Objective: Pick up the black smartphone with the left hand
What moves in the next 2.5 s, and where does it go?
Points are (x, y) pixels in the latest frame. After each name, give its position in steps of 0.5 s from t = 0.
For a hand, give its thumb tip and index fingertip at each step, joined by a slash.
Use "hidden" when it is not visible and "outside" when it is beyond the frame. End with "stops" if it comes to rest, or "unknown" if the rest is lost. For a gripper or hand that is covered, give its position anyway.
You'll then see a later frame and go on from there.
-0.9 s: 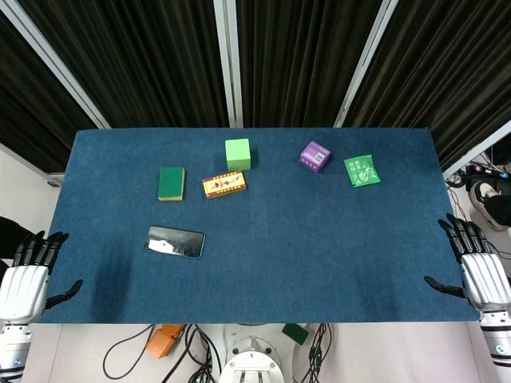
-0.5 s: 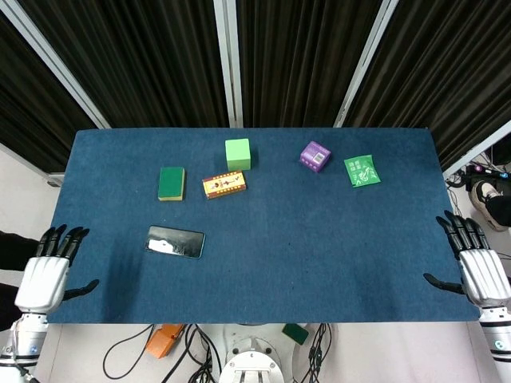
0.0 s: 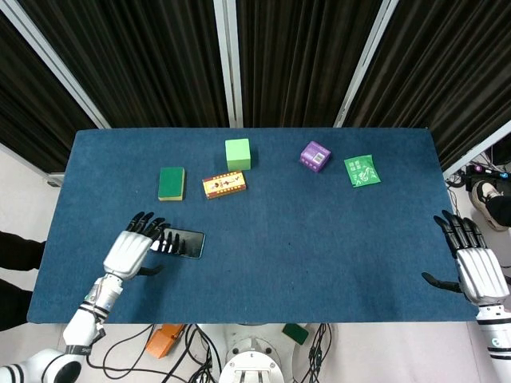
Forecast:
black smartphone: (175, 242) (175, 242) (175, 241) (179, 244) (185, 251) (187, 245)
left robot hand: (162, 267)/(168, 225) (172, 260)/(176, 226) (173, 257)/(177, 223) (174, 257)/(180, 223) (180, 257)/(187, 230) (186, 251)/(193, 226)
right robot hand: (422, 274)/(434, 216) (422, 273)/(433, 215) (423, 273)/(435, 216) (425, 274)/(438, 217) (428, 276)/(442, 219) (431, 278)/(446, 221)

